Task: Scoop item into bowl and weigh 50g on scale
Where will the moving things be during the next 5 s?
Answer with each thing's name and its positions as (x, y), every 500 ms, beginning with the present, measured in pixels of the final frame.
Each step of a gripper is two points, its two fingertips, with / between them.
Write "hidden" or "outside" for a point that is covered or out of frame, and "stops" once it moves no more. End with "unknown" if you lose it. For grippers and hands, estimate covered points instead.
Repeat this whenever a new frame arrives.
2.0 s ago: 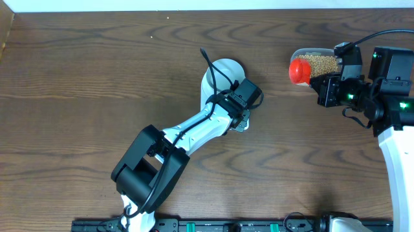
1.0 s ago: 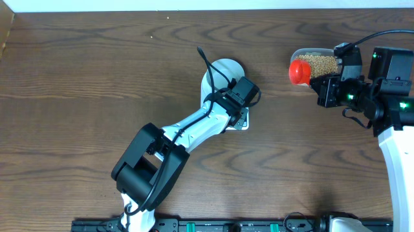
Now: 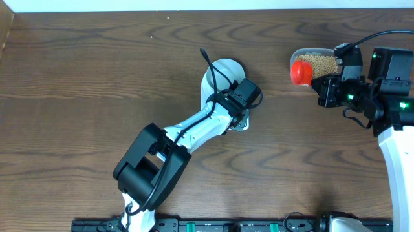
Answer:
robot's left gripper: (228, 117)/(229, 117) (229, 116)/(229, 116) (230, 107)/(231, 107) (229, 109)/(230, 109) (238, 87)/(239, 88) (238, 85)/(239, 85) (237, 86)/(238, 86) (230, 89)/(231, 89) (216, 89)/(217, 89) (212, 92)/(213, 92) (207, 92)/(208, 93)

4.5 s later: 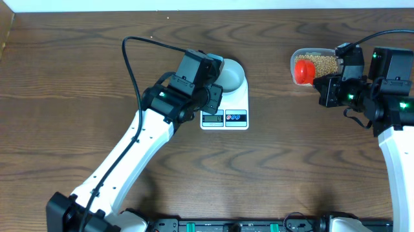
robot's left gripper: (212, 92)/(213, 92) (207, 92)/(208, 93) (202, 92)/(212, 95) (200, 91)/(215, 97) (194, 90)/(220, 99) stops

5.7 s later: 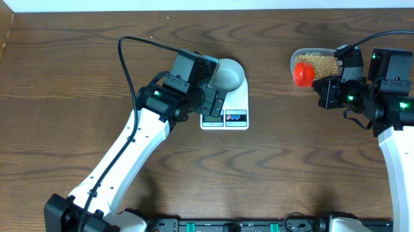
red measuring scoop: (305, 75) (307, 72) (316, 67) (327, 64) (332, 64) (329, 65) (325, 66) (320, 67) (318, 68) stops
robot's right gripper: (315, 84)/(315, 84) (315, 83)/(315, 83) (324, 68)/(324, 68) (333, 69)/(333, 69) (339, 68)/(339, 68) (333, 67)/(333, 67) (334, 70)/(334, 70) (322, 73)/(322, 73) (326, 74)/(326, 74) (322, 76)/(322, 76) (321, 74)/(321, 74)

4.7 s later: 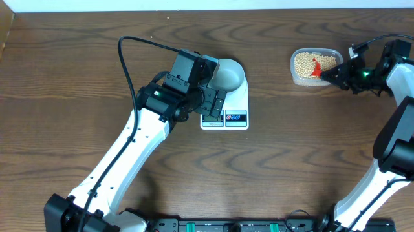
red measuring scoop: (314, 68) (317, 68) (319, 67) (324, 64) (327, 60) (315, 57) (304, 54) (267, 51) (238, 61) (229, 70) (230, 70)
robot's right gripper: (321, 75)/(321, 75) (323, 76)/(323, 76) (331, 75)/(331, 75) (338, 72)/(338, 72) (347, 71)/(347, 71) (347, 68)/(347, 68) (323, 64)/(323, 64) (285, 58)/(285, 58) (255, 64)/(255, 64) (244, 72)/(244, 72) (242, 71)/(242, 71)

